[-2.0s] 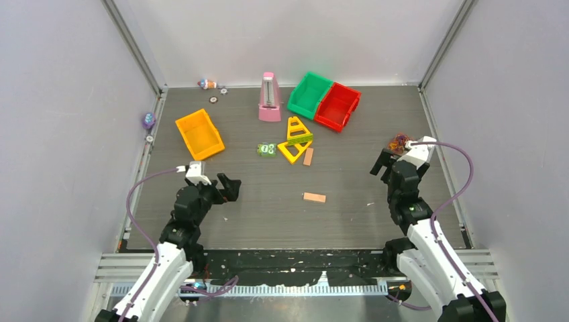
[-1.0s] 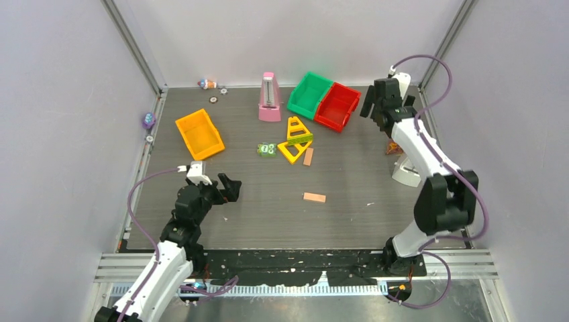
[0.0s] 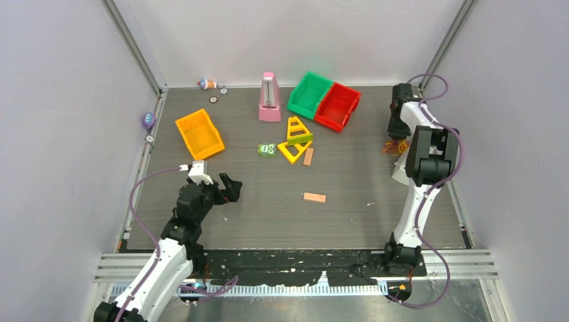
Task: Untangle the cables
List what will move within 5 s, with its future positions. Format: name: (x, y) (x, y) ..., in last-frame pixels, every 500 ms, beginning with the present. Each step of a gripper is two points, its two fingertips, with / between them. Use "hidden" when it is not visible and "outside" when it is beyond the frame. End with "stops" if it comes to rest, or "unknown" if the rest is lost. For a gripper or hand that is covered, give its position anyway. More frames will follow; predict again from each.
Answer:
yellow cable: (399, 146) (365, 129) (306, 173) (270, 208) (264, 215) (264, 215) (264, 215) (267, 210) (277, 204) (308, 187) (314, 180)
long orange cable: (395, 147) (359, 131) (305, 175) (269, 208) (263, 215) (263, 215) (263, 215) (266, 211) (276, 204) (306, 187) (312, 180)
short orange cable: (393, 148) (356, 133) (303, 178) (268, 210) (261, 216) (261, 216) (262, 215) (265, 210) (267, 202) (274, 183) (279, 183)
purple cable: (397, 145) (360, 129) (306, 172) (270, 207) (265, 215) (266, 216) (267, 216) (271, 212) (281, 204) (308, 182) (314, 175)
dark purple cable: (397, 146) (360, 130) (306, 174) (272, 210) (268, 219) (270, 221) (271, 220) (275, 216) (284, 207) (309, 186) (315, 179)
robot's left gripper: (218, 183)/(240, 182) (220, 183)/(242, 182) (244, 185)/(263, 192) (240, 180)/(260, 187) (237, 184)/(257, 188) (246, 191)/(264, 194) (264, 199)/(265, 199) (267, 192)/(267, 192) (265, 190)/(265, 190) (243, 177)/(244, 176) (245, 185)/(246, 185)
robot's right gripper: (395, 140)/(399, 140) (360, 119)/(363, 119) (305, 164)/(308, 163) (293, 174)/(315, 166) (303, 184)/(324, 174) (298, 189)/(318, 177) (290, 201)/(307, 188) (269, 213)/(278, 200) (273, 209)/(273, 208) (314, 180)/(315, 180) (306, 188)/(325, 182)

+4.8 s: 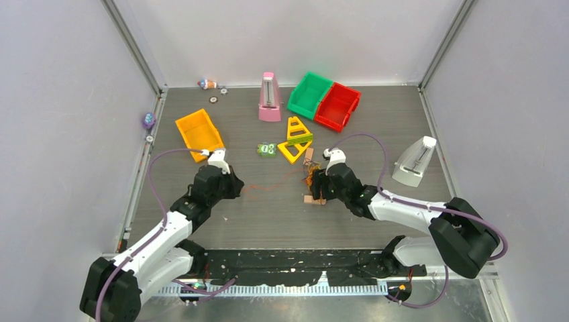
yellow cable: (314, 180) (316, 181) (313, 183) (305, 186) (297, 189) (290, 190) (284, 191) (285, 191) (286, 189) stops
long orange cable: (312, 180) (313, 181) (311, 183) (304, 186) (297, 189) (290, 192) (285, 194) (285, 193) (286, 191) stops
short orange cable: (276, 182) (284, 186) (288, 189) (285, 191) (282, 193) (277, 198) (272, 203) stops
purple cable: (314, 174) (314, 175) (311, 177) (304, 179) (297, 182) (291, 184) (287, 187) (289, 188) (293, 188) (303, 186) (302, 186)
dark purple cable: (315, 179) (315, 180) (312, 182) (305, 185) (298, 188) (294, 192) (292, 197) (293, 198) (296, 197) (299, 190) (300, 197)
robot's left gripper: (242, 182)/(243, 182) (246, 184)/(258, 186) (254, 187)/(274, 193) (268, 181)/(286, 188) (277, 175)/(293, 181) (263, 178)/(279, 182) (277, 189)/(280, 189) (279, 189)/(279, 189) (279, 185)/(279, 185) (271, 181)/(271, 181) (273, 183)/(273, 183)
robot's right gripper: (311, 188)/(327, 184) (305, 183)/(323, 174) (312, 176)/(331, 169) (310, 180)/(327, 175) (310, 186)/(311, 186) (287, 191)/(288, 191) (285, 194)/(291, 191) (288, 191)/(292, 190) (300, 185)/(301, 184) (319, 178)/(326, 178) (297, 175)/(313, 169)

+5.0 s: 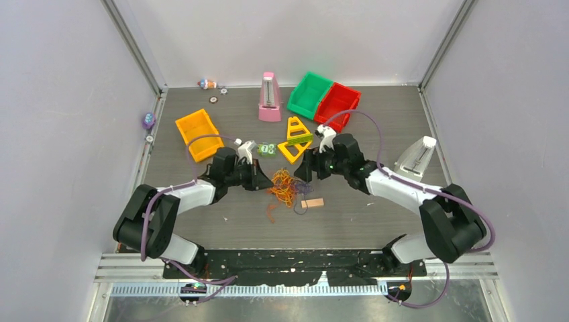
yellow cable: (283, 187) (283, 189) (282, 179) (282, 177) (282, 178) (280, 179) (258, 172) stops
long orange cable: (285, 188) (285, 189) (295, 180) (296, 178) (294, 179) (292, 178) (298, 169) (292, 171) (286, 173) (286, 172) (291, 168)
short orange cable: (272, 207) (272, 207) (271, 196) (271, 195) (271, 197) (270, 198) (256, 194) stops
purple cable: (301, 186) (301, 186) (307, 182) (308, 180) (306, 180) (308, 178) (332, 169) (331, 173) (328, 178) (332, 176) (344, 169)
dark purple cable: (300, 197) (300, 198) (299, 191) (299, 189) (298, 190) (297, 190) (290, 188) (289, 186) (288, 185) (286, 184) (282, 183)
robot's left gripper: (273, 183)/(273, 183) (273, 184)/(274, 184) (254, 175)/(255, 175) (252, 181)/(266, 182) (265, 168)/(280, 171) (267, 178)/(267, 178) (240, 173)/(241, 173) (251, 171)/(251, 171) stops
robot's right gripper: (295, 174)/(310, 168) (284, 186)/(291, 181) (332, 169)/(333, 169) (317, 176)/(338, 174) (301, 176)/(320, 171) (321, 177)/(322, 177) (353, 169)/(354, 170) (328, 171)/(344, 170) (324, 170)/(339, 168) (320, 173)/(329, 171) (335, 165)/(336, 165)

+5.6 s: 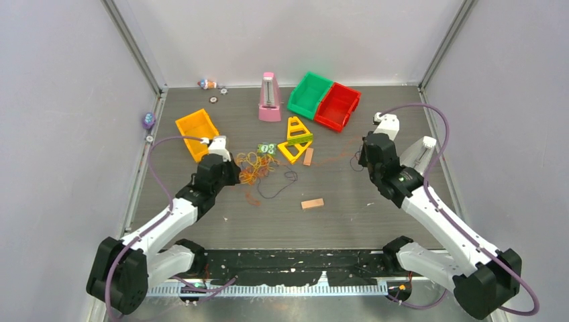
yellow cable: (255, 167) (260, 175) (260, 177) stops
long orange cable: (296, 164) (293, 171) (290, 171) (287, 173) (273, 177) (271, 177) (271, 177) (271, 177) (271, 177) (271, 177) (282, 149)
purple cable: (358, 159) (345, 150) (339, 153) (334, 156) (336, 175) (336, 176) (336, 164) (337, 133) (337, 109) hidden (340, 113)
dark purple cable: (276, 182) (281, 187) (281, 188) (281, 189) (281, 189) (281, 189) (281, 189) (281, 189) (281, 189) (281, 189) (277, 196)
robot's left gripper: (238, 168)/(239, 168) (258, 157)/(277, 164) (289, 159)/(305, 176) (312, 170)/(312, 170) (296, 170)/(297, 171) (281, 166)/(281, 166) (279, 165)/(280, 165) (280, 166)/(280, 166) (280, 165)/(281, 165) (282, 166)/(282, 166) (294, 153)/(295, 153)
robot's right gripper: (366, 148)/(367, 148) (349, 142)/(349, 142) (340, 144)/(340, 144) (336, 145)/(338, 145) (326, 174)/(348, 173) (326, 174)/(348, 171) (335, 170)/(336, 170) (329, 129)/(330, 129) (326, 96)/(345, 98) (323, 121)/(346, 121) (308, 175)/(326, 170)

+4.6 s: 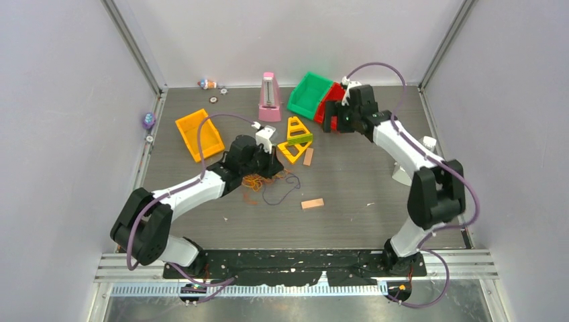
yellow cable: (258, 179) (262, 180) (290, 191) (301, 196) (305, 194) (313, 186) (311, 188) (309, 191) stops
long orange cable: (271, 177) (284, 144) (299, 130) (303, 123) (245, 105) (241, 135) (249, 157) (253, 164) (253, 165) (253, 165) hidden
short orange cable: (251, 195) (251, 194) (269, 194) (276, 194) (278, 193) (285, 189) stops
dark purple cable: (281, 189) (276, 197) (281, 215) (284, 223) (285, 222) (291, 216) stops
robot's left gripper: (283, 166)/(283, 167) (298, 144)/(298, 145) (309, 119)/(310, 120) (307, 115)/(307, 115) (224, 91)/(225, 90) (222, 128)/(222, 128) (223, 169)/(229, 166) (216, 177)/(237, 169) (216, 180)/(233, 167) (264, 180)/(276, 168) (287, 180)/(297, 163)
robot's right gripper: (321, 127)/(344, 126) (305, 179)/(322, 173) (292, 174)/(305, 161) (290, 172)/(298, 165) (307, 169)/(311, 168) (317, 163)/(319, 163) (305, 166)/(306, 166) (303, 174)/(304, 173) stops

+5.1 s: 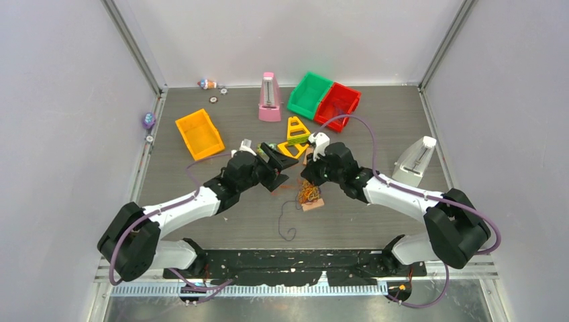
long orange cable: hidden hidden hidden (230, 165) (226, 175) (224, 180) (222, 184) (224, 185) (225, 186) (227, 187) hidden
robot's left gripper: (288, 175)/(296, 159) (296, 160)/(296, 160) (281, 148)/(281, 148) (216, 146)/(216, 146) (211, 164)/(211, 164) (202, 179)/(222, 163) (201, 183)/(225, 172) (208, 175)/(233, 170) (215, 178)/(238, 173) (225, 199)/(238, 195) (253, 198)/(253, 198)
robot's right gripper: (302, 174)/(303, 174) (301, 176)/(303, 175) (299, 181)/(308, 177) (313, 179)/(321, 176) (313, 178)/(335, 172) (305, 178)/(327, 171) (301, 180)/(321, 173) stops

